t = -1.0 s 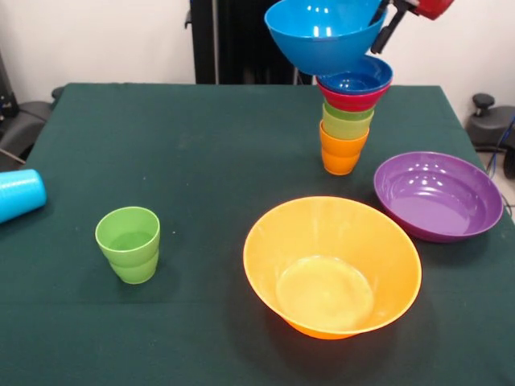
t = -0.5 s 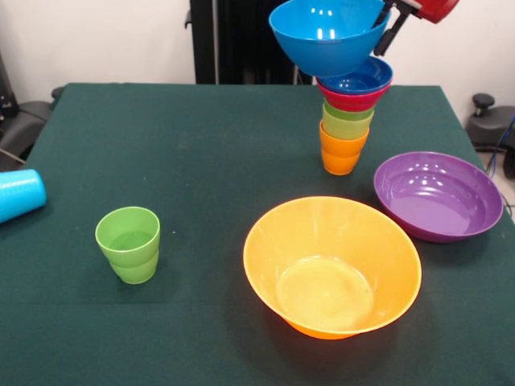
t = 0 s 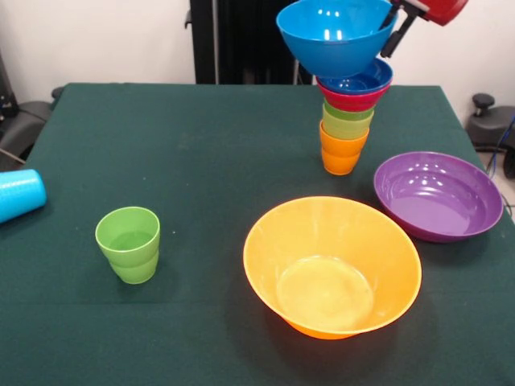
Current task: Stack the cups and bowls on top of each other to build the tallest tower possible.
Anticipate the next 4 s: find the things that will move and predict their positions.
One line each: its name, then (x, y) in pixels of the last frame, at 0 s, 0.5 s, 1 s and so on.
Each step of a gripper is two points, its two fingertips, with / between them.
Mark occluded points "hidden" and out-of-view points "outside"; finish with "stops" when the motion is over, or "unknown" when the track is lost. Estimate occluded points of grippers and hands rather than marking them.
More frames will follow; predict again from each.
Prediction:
large light blue bowl: (336, 36) (348, 39) (352, 39) (352, 42) (354, 47) (354, 49) (354, 47) (356, 45) (355, 43)
gripper: (381, 56)/(381, 56) (391, 59)/(391, 59) (396, 58)/(396, 58) (390, 64)/(390, 64) (392, 69)/(392, 69) (394, 72)/(394, 72) (396, 69)/(396, 69) (396, 66)/(396, 66) (397, 64)/(397, 64)

